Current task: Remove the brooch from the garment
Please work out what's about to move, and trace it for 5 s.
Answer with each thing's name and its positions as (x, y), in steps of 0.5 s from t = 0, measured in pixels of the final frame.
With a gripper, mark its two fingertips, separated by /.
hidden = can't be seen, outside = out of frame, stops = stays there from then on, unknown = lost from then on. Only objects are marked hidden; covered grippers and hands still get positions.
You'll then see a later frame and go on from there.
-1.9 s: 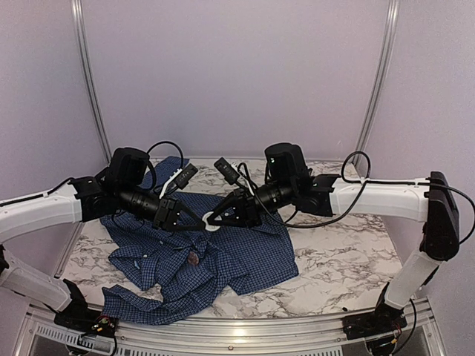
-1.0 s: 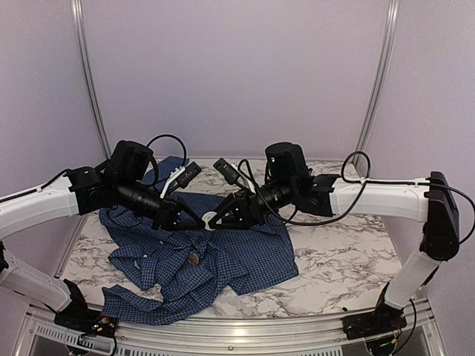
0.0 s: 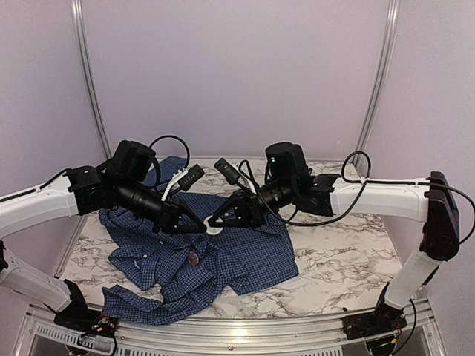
round red brooch with white back: (213, 225) (214, 227) (215, 227) (215, 225) (214, 222) (214, 218) (214, 215) (216, 212) (217, 211) (215, 198) (209, 175)
left gripper: (207, 231)/(206, 228) (208, 232)/(207, 229) (209, 233)/(208, 230) (209, 231)/(209, 228) (208, 228)/(208, 225) (207, 223)/(207, 220) (208, 220)/(208, 217) (210, 218)/(209, 215) (211, 216)/(211, 213) (209, 203)/(208, 200) (204, 181)/(202, 178)
right gripper: (209, 225)/(209, 221) (210, 226)/(209, 222) (211, 226)/(210, 222) (211, 225)/(210, 221) (210, 222)/(210, 219) (210, 217)/(209, 214) (209, 213)/(209, 210) (208, 210)/(207, 206) (207, 205)/(210, 197) (209, 192)/(213, 184) (213, 173)/(214, 168)

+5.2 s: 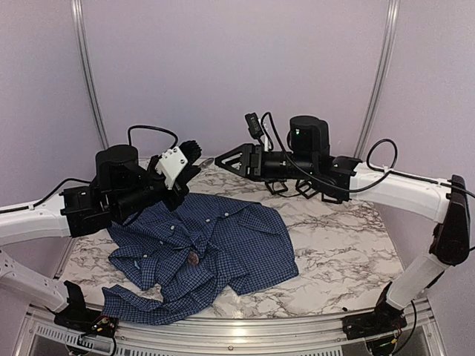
round red brooch with white back: (206, 163) (208, 173) (204, 174) (204, 174) (205, 174) (206, 175) (220, 179) (251, 188) (293, 199) (324, 206) (334, 205)
left gripper: (201, 170)/(199, 167) (203, 177)/(201, 174) (200, 177)/(198, 174) (200, 177)/(198, 175) (201, 180)/(197, 174) (193, 182)/(189, 167) (183, 175)/(177, 163) (197, 175)/(173, 176) (188, 167)/(165, 169) (182, 162)/(160, 164) (183, 163)/(161, 165)
right gripper: (215, 163)/(215, 159) (211, 165)/(211, 161) (207, 172)/(207, 168) (207, 174)/(206, 170) (208, 174)/(207, 171) (210, 175)/(209, 172) (224, 180)/(223, 177) (254, 189)/(254, 185) (295, 200)/(295, 196) (326, 207)/(326, 204) (336, 206)/(336, 203)

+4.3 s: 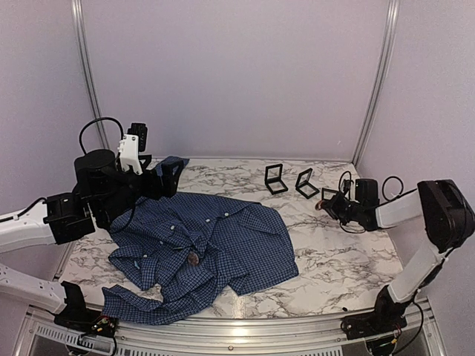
round red brooch with white back: (321, 205) (331, 207) (342, 200) (345, 195) (343, 190) (338, 188) (336, 188) (334, 187) (334, 190) stops
left gripper: (182, 162)/(160, 164) (183, 162)/(160, 165) (185, 165)/(163, 166) (185, 166)/(164, 167) (186, 167)/(165, 168) (188, 167)/(166, 169) stops
right gripper: (323, 207)/(323, 203) (332, 208)/(332, 205) (343, 202)/(343, 198) (346, 197)/(346, 193) (344, 192)/(344, 188) (340, 190)/(340, 186) (337, 190)/(337, 186) (336, 188)/(336, 185) (335, 190)/(335, 187) (338, 192)/(338, 186) (342, 192)/(341, 185)

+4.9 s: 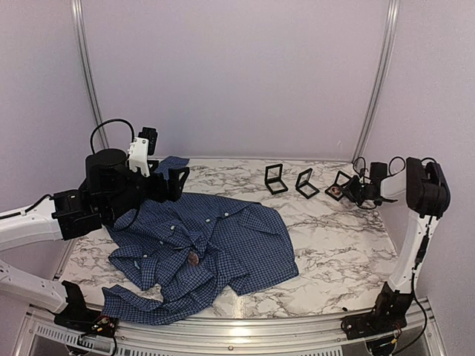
round brown brooch with white back: (193, 258) (193, 258) (193, 258) (193, 258) (193, 258) (193, 258) (193, 258) (192, 255) (188, 252) (183, 254) (178, 259)
left gripper: (189, 168)/(168, 170) (189, 167)/(168, 168) (184, 190)/(166, 188) (173, 223)/(158, 216) (176, 247)/(166, 236) (181, 256)/(173, 244) (181, 263)/(177, 251) (175, 260)/(176, 249) (180, 253)/(180, 245) (183, 253)/(181, 248) (180, 258)/(178, 254)
right gripper: (342, 192)/(341, 185) (343, 189)/(339, 182) (303, 188)/(298, 181) (241, 205)/(236, 198) (207, 246)/(200, 239) (203, 255)/(196, 249) (204, 255)/(198, 249) (204, 247)/(199, 243) (198, 240)/(194, 237) (188, 243)/(186, 240) (179, 251)/(177, 248)

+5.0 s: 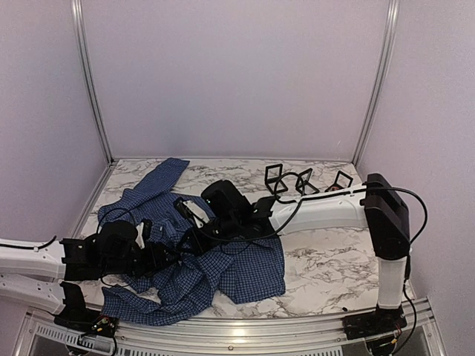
round brown brooch with white back: (178, 259) (177, 262) (177, 263) (176, 258) (175, 250) (179, 243) (184, 242) (185, 241) (185, 240) (184, 240) (180, 238)
left gripper: (180, 258)/(178, 254) (180, 261)/(178, 258) (178, 264)/(177, 260) (177, 260)/(175, 256) (176, 254)/(175, 251) (179, 247)/(178, 244) (184, 246)/(183, 243) (184, 245)/(182, 242) (183, 243)/(182, 240) (183, 242)/(182, 239) (179, 237)/(178, 232)
right gripper: (179, 251)/(177, 248) (177, 251)/(175, 248) (176, 251)/(174, 248) (177, 248)/(174, 245) (187, 244)/(185, 239) (197, 243)/(194, 237) (202, 240)/(199, 235) (197, 243)/(194, 237) (193, 249)/(190, 244) (197, 260)/(193, 255) (200, 264)/(196, 259)

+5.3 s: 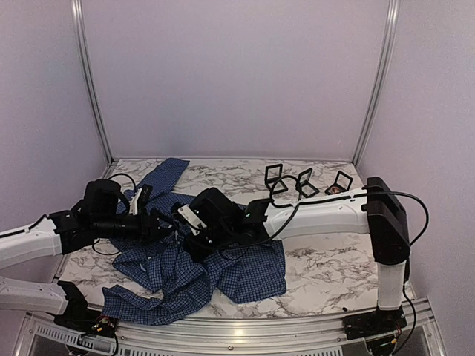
round brown brooch with white back: (177, 237) (177, 237) (177, 237) (177, 237) (177, 237) (179, 237) (183, 237) (190, 236) (194, 241) (196, 240) (195, 234)
left gripper: (174, 232)/(176, 225) (176, 235)/(176, 229) (176, 235)/(175, 230) (178, 238)/(177, 233) (177, 240)/(176, 235) (179, 239)/(177, 236) (182, 238)/(180, 235) (188, 237)/(187, 234) (192, 241)/(191, 238) (193, 240)/(192, 237) (192, 234)/(191, 232)
right gripper: (195, 261)/(191, 257) (194, 261)/(190, 257) (193, 261)/(190, 257) (193, 260)/(190, 257) (193, 260)/(190, 257) (198, 261)/(194, 257) (204, 261)/(201, 257) (208, 251)/(204, 246) (207, 241)/(203, 235) (204, 238)/(201, 231) (200, 237)/(198, 231)

